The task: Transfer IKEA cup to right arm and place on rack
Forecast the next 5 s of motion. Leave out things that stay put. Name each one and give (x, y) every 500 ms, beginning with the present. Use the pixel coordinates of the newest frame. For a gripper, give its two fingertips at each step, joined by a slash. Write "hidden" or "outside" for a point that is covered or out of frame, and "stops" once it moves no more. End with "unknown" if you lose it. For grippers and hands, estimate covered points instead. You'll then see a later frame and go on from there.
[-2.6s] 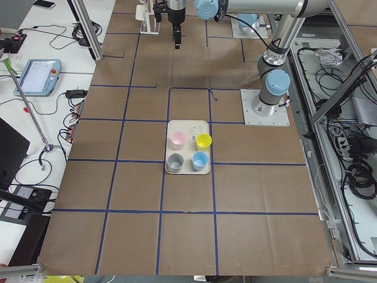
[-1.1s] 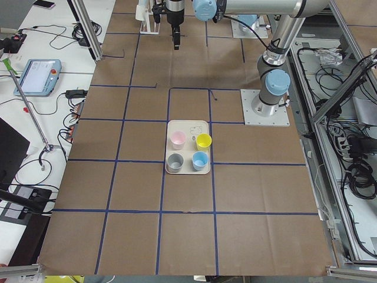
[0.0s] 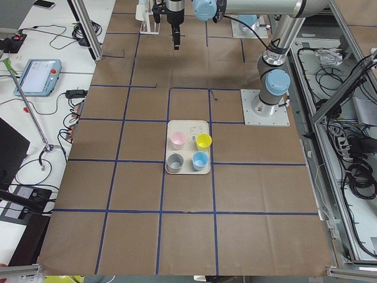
robot's right gripper: outside outside outside outside outside outside outside stops

